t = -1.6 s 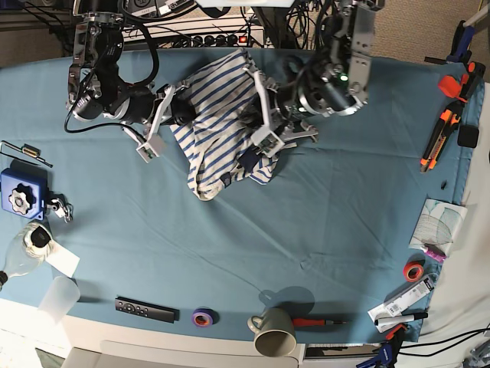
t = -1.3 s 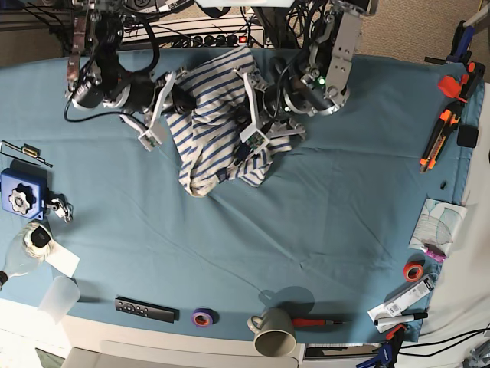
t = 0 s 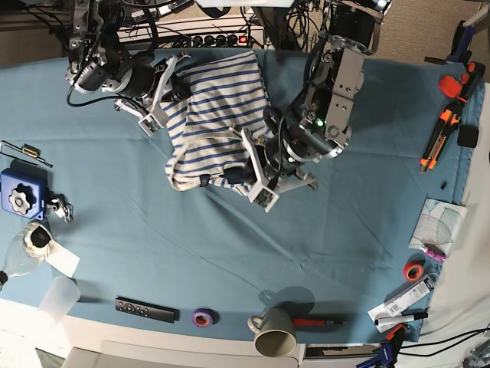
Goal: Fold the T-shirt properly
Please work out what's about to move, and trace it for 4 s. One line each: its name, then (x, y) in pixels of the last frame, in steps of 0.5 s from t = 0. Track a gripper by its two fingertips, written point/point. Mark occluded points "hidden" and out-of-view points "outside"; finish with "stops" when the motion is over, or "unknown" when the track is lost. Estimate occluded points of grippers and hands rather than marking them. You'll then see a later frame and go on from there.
robot's left gripper: (244, 182)/(242, 181) (285, 193)/(283, 192) (356, 160)/(355, 160) (379, 100)/(377, 100) (390, 57)/(389, 57) (385, 15)/(384, 15) outside outside (356, 13)/(355, 13)
robot's right gripper: (184, 87)/(183, 88) (149, 112)/(147, 113) (126, 102)/(125, 103) (145, 61)/(144, 62) (149, 11)/(148, 12) outside outside outside (191, 18)/(190, 18)

